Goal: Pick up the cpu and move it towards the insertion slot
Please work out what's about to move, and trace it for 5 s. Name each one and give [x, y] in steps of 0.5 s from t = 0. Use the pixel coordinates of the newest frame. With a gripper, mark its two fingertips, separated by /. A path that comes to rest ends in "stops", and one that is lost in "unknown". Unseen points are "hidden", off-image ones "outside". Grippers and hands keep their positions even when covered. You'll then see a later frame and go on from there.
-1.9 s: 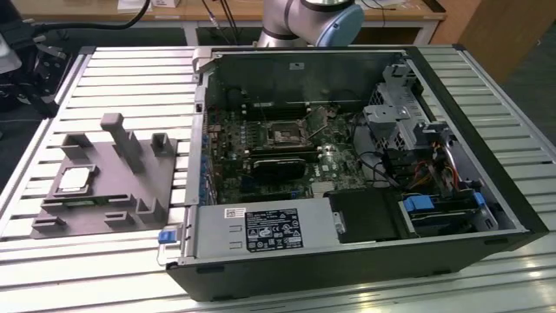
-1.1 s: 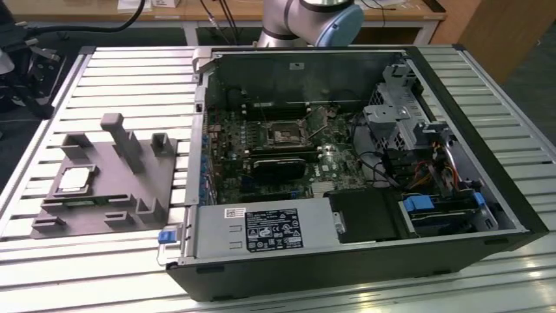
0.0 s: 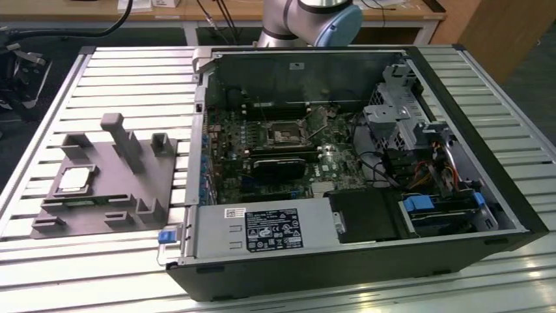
gripper: [36, 120]/[35, 120] [36, 122]/[35, 122] [45, 125]/[28, 126] [53, 128]/[23, 130] [61, 131]/[18, 133] [63, 135]/[19, 137] [65, 139]/[22, 141] [68, 143]/[26, 145] [70, 147]/[29, 149] [73, 150]/[32, 153] [74, 154]/[34, 157]

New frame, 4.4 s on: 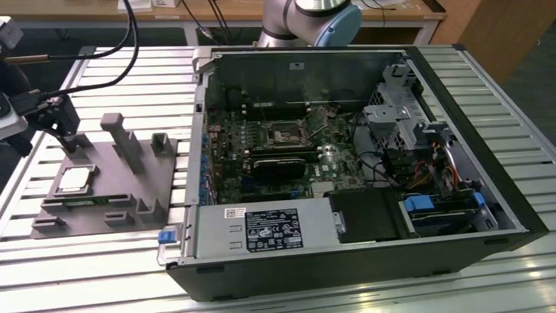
gripper: [72, 150]/[31, 152] [74, 153]/[34, 156] [76, 157]/[36, 160] [78, 160]/[39, 163] [80, 163]/[41, 166] [81, 166]/[43, 169] [82, 170]/[45, 172] [84, 173]/[47, 175] [86, 175]/[50, 178] [88, 176]/[52, 179] [90, 177]/[54, 179]

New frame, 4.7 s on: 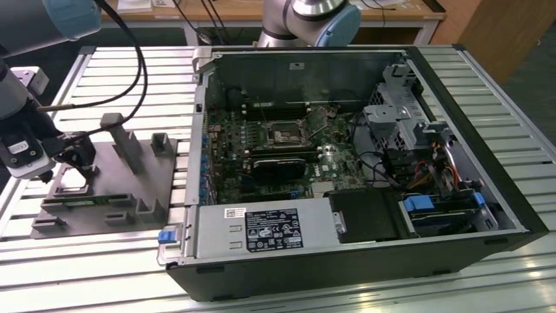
gripper: [89, 176]/[53, 179] [90, 177]/[55, 180] [92, 178]/[56, 180] [93, 178]/[58, 181] [93, 179]/[58, 182] [92, 180]/[61, 182] stops

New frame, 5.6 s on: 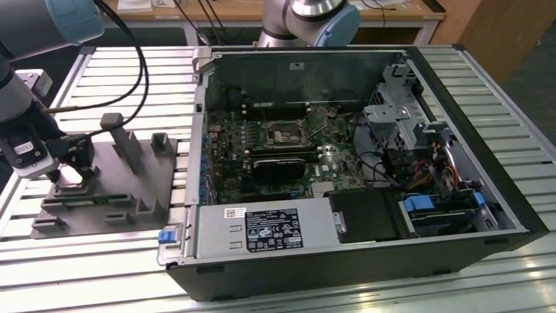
silver square CPU: [70, 175] [69, 173] [67, 172] [66, 170] [64, 169] [63, 167] [61, 166] [60, 164] [58, 163] stops
gripper: [87, 177]/[61, 179] [85, 175]/[59, 177] [84, 174]/[58, 175] [83, 172]/[56, 174] [82, 171]/[55, 173] [81, 170]/[54, 171] [80, 168]/[53, 170] [79, 167]/[51, 169] [77, 165]/[49, 167] [75, 163]/[47, 165] [74, 161]/[46, 163]

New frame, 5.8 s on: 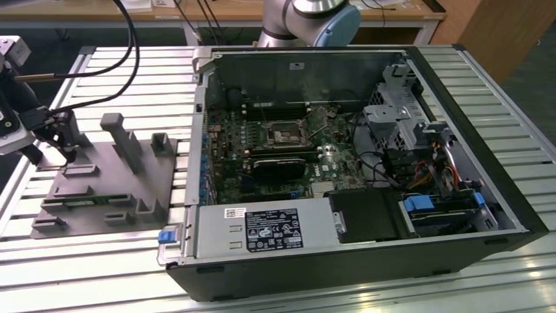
silver square CPU: [53, 157] [51, 155] [49, 153] [46, 150] [44, 148] [42, 146] [39, 144] [37, 141] [34, 139] [32, 137] [30, 134]
gripper: [72, 159]/[43, 161] [70, 157]/[42, 159] [69, 155]/[40, 157] [67, 153]/[37, 155] [65, 151]/[35, 153] [63, 149]/[33, 151] [61, 147]/[31, 148] [59, 144]/[28, 146] [57, 141]/[26, 143] [54, 138]/[23, 140] [52, 135]/[20, 137]

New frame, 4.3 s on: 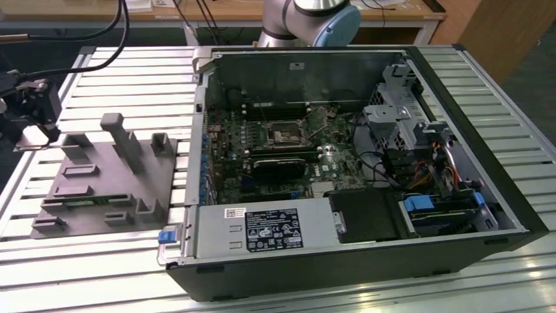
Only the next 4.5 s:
silver square CPU: [33, 137] [31, 135] [28, 132] [24, 129] [20, 124] [16, 119] [13, 114] [9, 109] [3, 103] [0, 98]
gripper: [55, 139]/[24, 141] [53, 136]/[21, 138] [50, 133]/[18, 135] [47, 130]/[15, 132] [44, 127]/[11, 129] [40, 122]/[7, 124] [36, 116]/[1, 118] [32, 111]/outside [27, 106]/outside [24, 102]/outside

